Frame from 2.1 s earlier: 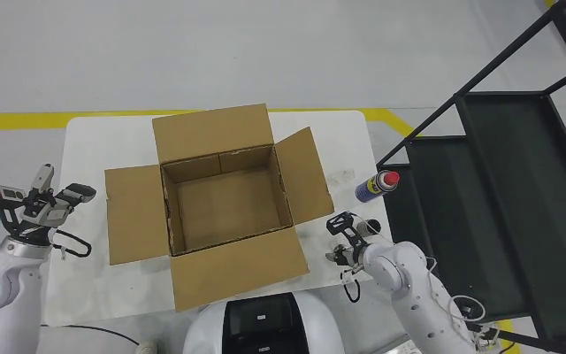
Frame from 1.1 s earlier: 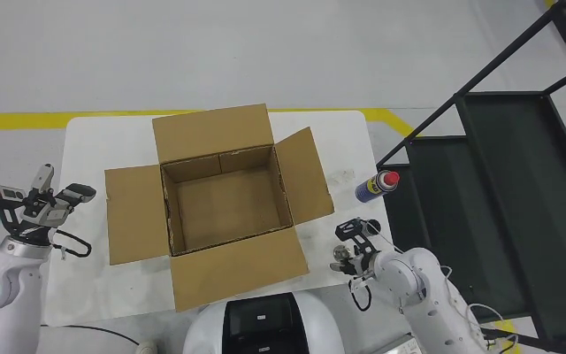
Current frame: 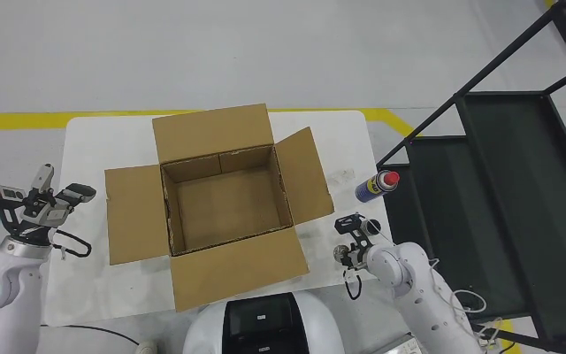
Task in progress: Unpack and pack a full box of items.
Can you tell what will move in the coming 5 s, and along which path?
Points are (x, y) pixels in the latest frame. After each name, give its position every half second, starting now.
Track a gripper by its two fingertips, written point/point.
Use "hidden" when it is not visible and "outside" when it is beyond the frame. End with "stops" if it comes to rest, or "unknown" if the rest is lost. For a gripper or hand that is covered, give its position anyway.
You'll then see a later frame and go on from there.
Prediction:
silver metal flange: (341, 253) (341, 253) (341, 253) (335, 248) (329, 243) (319, 237) (295, 227) (272, 218) (253, 209) stops
robot's right gripper: (333, 258)/(353, 251) (334, 258)/(353, 251) (337, 254)/(348, 250) (344, 248)/(349, 246) (339, 260)/(344, 255) (310, 239)/(314, 233) (269, 220)/(273, 214) (249, 213)/(253, 208) (250, 212)/(254, 207) (240, 215)/(258, 194) (227, 221)/(260, 179)

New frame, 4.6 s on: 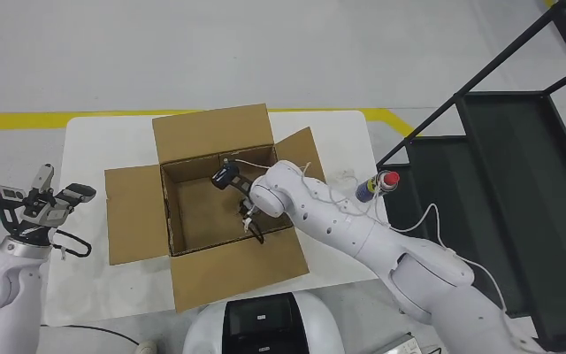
short metal pipe: hidden hidden hidden hidden (368, 228) (368, 228) (368, 228) (368, 228) (368, 228) (357, 225) (338, 189)
robot's right gripper: (235, 217)/(259, 190) (236, 223)/(268, 178) (297, 219)/(335, 178) (341, 241)/(377, 208) (357, 251)/(398, 230) (353, 242)/(393, 232) (351, 234)/(391, 227) (348, 231)/(386, 225) (359, 228)/(373, 226) (350, 226)/(365, 220) (345, 191)/(362, 180)

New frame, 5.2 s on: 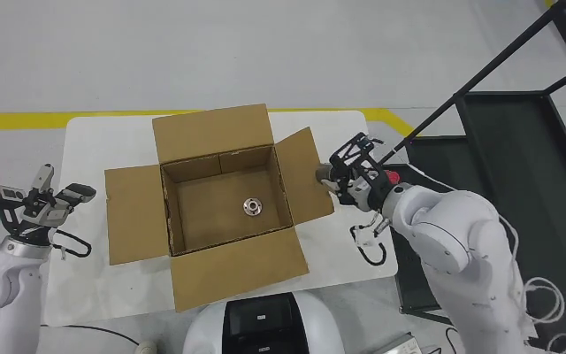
short metal pipe: (331, 174) (298, 184) (265, 193) (239, 201) stops
robot's right gripper: (324, 181)/(340, 168) (245, 206)/(257, 188) (233, 209)/(244, 195) (230, 208)/(241, 195) (220, 211)/(247, 179) (235, 198)/(272, 158) (321, 169)/(369, 141) (362, 175)/(419, 156) (366, 174)/(421, 159) (388, 177)/(442, 168) (376, 189)/(427, 181)

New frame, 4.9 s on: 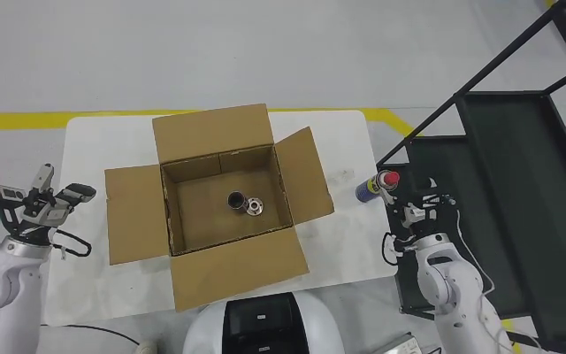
WD-40 spray can: (376, 186) (376, 186) (376, 186) (376, 186) (377, 184) (377, 176) (365, 159) (298, 169) (269, 178) (252, 182) (234, 186)
robot's right gripper: (376, 189)/(427, 181) (373, 192)/(422, 183) (362, 204)/(405, 193) (360, 190)/(402, 182) (359, 183)/(395, 177) (365, 176)/(386, 172) (363, 155)/(386, 139) (286, 171)/(296, 155) (255, 181)/(269, 167) (255, 181)/(269, 167) (230, 175)/(246, 167)

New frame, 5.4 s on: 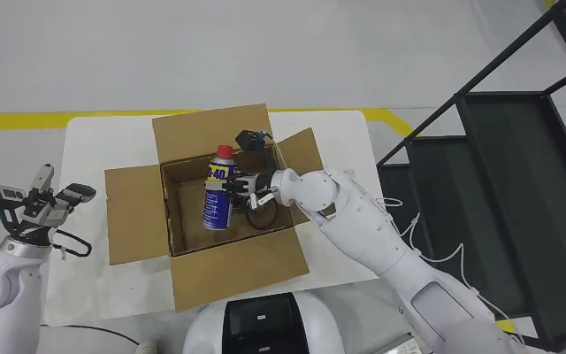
WD-40 spray can: (219, 189) (214, 199) (211, 207) (206, 209) (199, 209) (201, 211) (210, 209) (218, 208) stops
robot's left gripper: (88, 182)/(45, 167) (88, 182)/(45, 167) (88, 182)/(45, 167) (88, 182)/(45, 167) (88, 182)/(45, 167) (100, 192)/(74, 180) (117, 193)/(76, 181) (175, 197)/(144, 185) (191, 203)/(174, 193) (181, 190)/(157, 180) (148, 181)/(107, 170)
robot's right gripper: (206, 185)/(224, 182) (203, 188)/(221, 184) (194, 199)/(215, 197) (188, 211)/(216, 208) (169, 192)/(209, 190) (189, 182)/(222, 173) (271, 164)/(293, 170) (309, 170)/(332, 174) (297, 181)/(321, 185) (248, 194)/(271, 185) (217, 197)/(250, 194)

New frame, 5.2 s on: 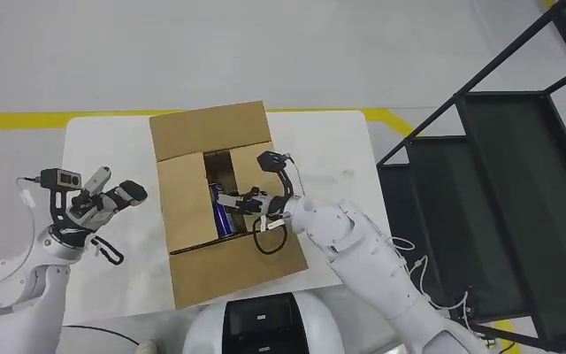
robot's left gripper: (143, 183)/(103, 170) (142, 183)/(101, 169) (142, 183)/(101, 169) (142, 183)/(101, 169) (122, 168)/(86, 153) (137, 146)/(120, 126) (134, 141)/(125, 125) (162, 136)/(158, 118) (160, 132)/(127, 118) (168, 170)/(137, 153) (173, 182)/(149, 153)
robot's right gripper: (217, 199)/(252, 197) (266, 191)/(294, 193) (276, 239)/(302, 245) (270, 227)/(282, 227) (245, 207)/(264, 206) (230, 210)/(252, 207) (224, 214)/(247, 209) (226, 213)/(248, 210) (224, 215)/(246, 211) (224, 210)/(251, 209) (219, 211)/(250, 210)

